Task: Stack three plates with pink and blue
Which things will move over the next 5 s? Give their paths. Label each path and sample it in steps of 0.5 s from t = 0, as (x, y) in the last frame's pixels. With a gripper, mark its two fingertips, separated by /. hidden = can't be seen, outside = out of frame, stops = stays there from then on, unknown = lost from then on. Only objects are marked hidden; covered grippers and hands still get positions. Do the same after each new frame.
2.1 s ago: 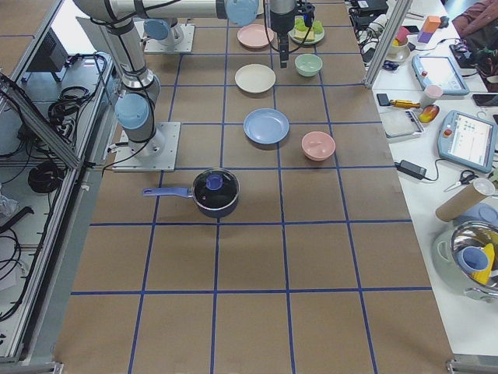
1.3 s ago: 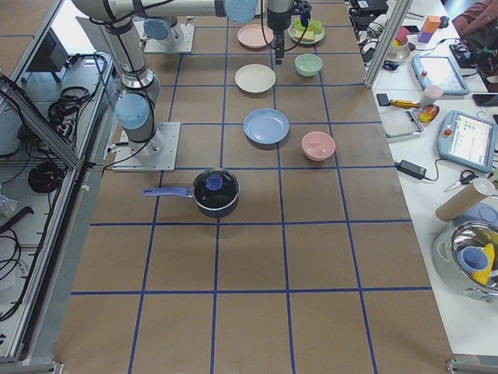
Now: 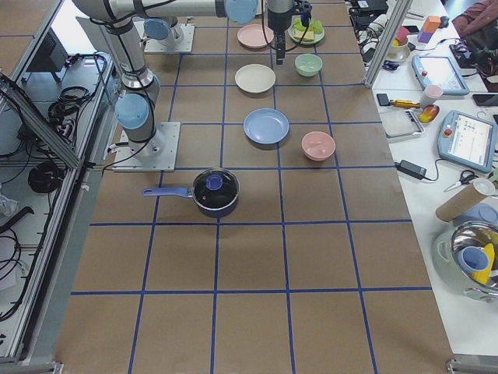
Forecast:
pink plate: (255, 36) (255, 36) (255, 36) hidden hidden hidden (255, 36) (256, 39) (256, 45) (255, 54) (253, 64)
robot's left gripper: outside outside/(260, 1) (256, 12)/(257, 22) (254, 31)/(254, 41) (257, 39)/(257, 49) (255, 45)/(255, 49) (255, 46)/(255, 47) (257, 44)/(257, 44) (258, 48)/(258, 48) (257, 57)/(257, 57) (255, 70)/(255, 70)
robot's right gripper: (278, 47)/(280, 64) (278, 46)/(280, 63) (279, 49)/(281, 66) (277, 63)/(280, 80) (275, 77)/(279, 94) (274, 97)/(278, 114) (271, 113)/(274, 129) (272, 121)/(275, 136) (268, 126)/(270, 139) (268, 132)/(269, 143) (270, 135)/(271, 146)

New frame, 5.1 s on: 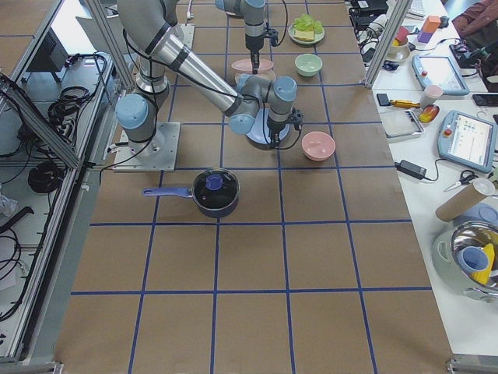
pink plate: (253, 66) (254, 70) (254, 74) stops
blue plate: (266, 126) (267, 127) (267, 127) (269, 126) (271, 123) (274, 117) (277, 111) (277, 99) (276, 81) (273, 75) (270, 74)
robot's left gripper: (255, 72)/(256, 73) (256, 78)/(256, 78) (262, 64)/(264, 73) (269, 33)/(273, 43) (264, 1)/(267, 11) outside outside stops
robot's right gripper: (271, 137)/(272, 147) (271, 139)/(272, 149) (270, 141)/(271, 147) (271, 143)/(271, 144) (271, 142)/(271, 143) (271, 138)/(271, 139) (276, 130)/(276, 131) (280, 113)/(280, 114) (276, 93)/(276, 94) (269, 83)/(269, 83) (265, 83)/(265, 84)

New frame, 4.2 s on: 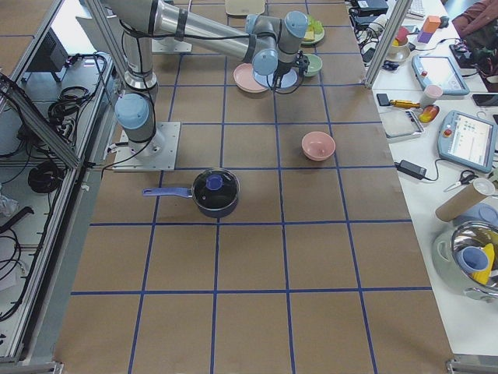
blue plate: (275, 76) (272, 75) (269, 74) (265, 73) (263, 72) (261, 72) (260, 72) stops
robot's right gripper: (273, 88)/(273, 89) (268, 82)/(267, 83) (264, 84)/(264, 84) (261, 82)/(261, 82) (259, 80)/(259, 81) (257, 82)/(257, 83) (257, 83)/(257, 84) stops

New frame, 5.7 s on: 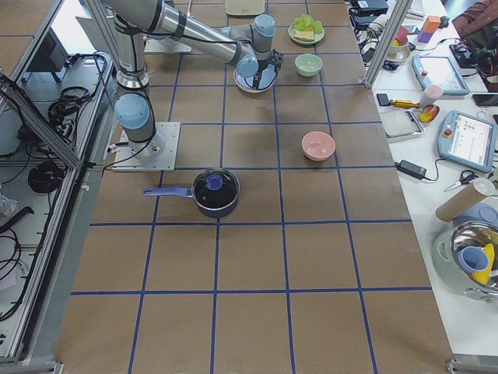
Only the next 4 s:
robot's right gripper: (259, 76)/(256, 88) (266, 66)/(264, 81) (264, 63)/(264, 78) (259, 60)/(261, 74) (258, 56)/(260, 70) (259, 47)/(261, 62) stops

